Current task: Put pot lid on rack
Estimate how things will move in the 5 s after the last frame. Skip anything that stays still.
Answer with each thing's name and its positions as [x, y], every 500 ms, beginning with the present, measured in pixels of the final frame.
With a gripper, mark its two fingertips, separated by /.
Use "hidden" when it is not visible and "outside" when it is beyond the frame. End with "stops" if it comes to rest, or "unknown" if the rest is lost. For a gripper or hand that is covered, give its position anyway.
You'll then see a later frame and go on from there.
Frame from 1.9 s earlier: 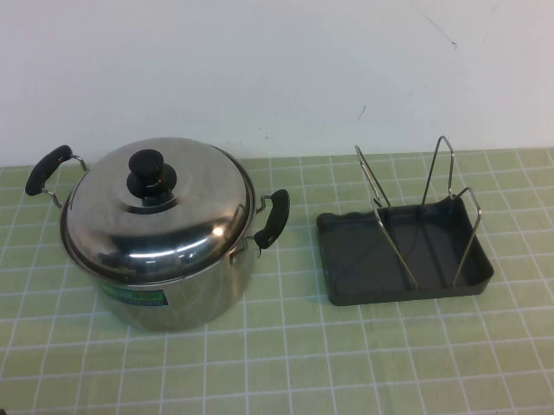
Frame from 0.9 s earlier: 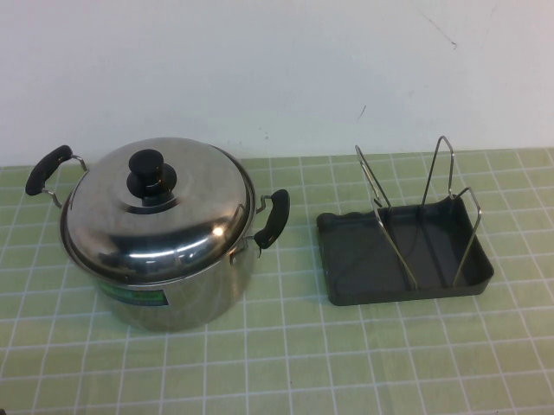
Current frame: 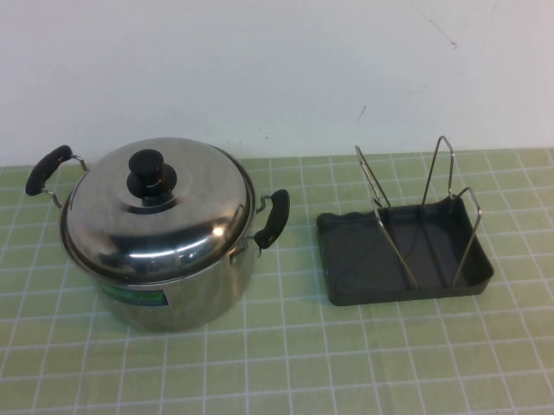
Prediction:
steel pot lid with black knob: [158, 207] [158, 207] [158, 207] [158, 207] [158, 207] [158, 191] [161, 108] [304, 105] [443, 159] [507, 180] [544, 164]
robot's left gripper: outside outside outside [93, 134]/[146, 140] [134, 142]/[183, 154] [145, 152]/[171, 157] [118, 47]/[148, 53] outside outside/[493, 17] [483, 45]/[535, 79] [490, 91]/outside

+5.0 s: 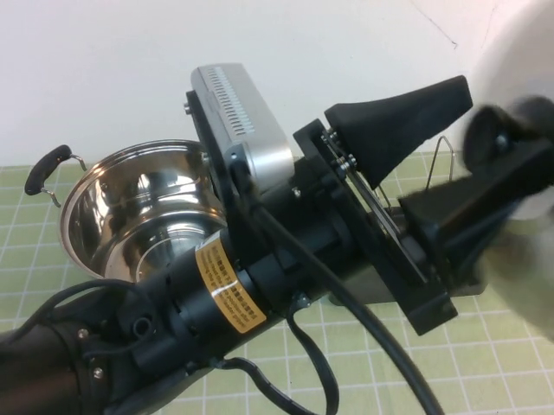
steel pot lid with black knob: [544, 164] [527, 124] [502, 112] [461, 145] [421, 177] [415, 184] stops
robot's left gripper: [490, 91]/outside [399, 121]/[469, 168] [202, 227]/[202, 228] [166, 265]/[167, 265] [169, 266]/[170, 266] [131, 288]/[131, 288] outside outside [50, 356]/[50, 356] [59, 362]/[59, 363] [44, 367]/[44, 367]
robot's right gripper: outside outside [498, 111]/[500, 108] [407, 157]/[410, 154] [394, 191]/[399, 187] [446, 153]/[478, 134] [513, 187]/[515, 184] outside outside outside outside

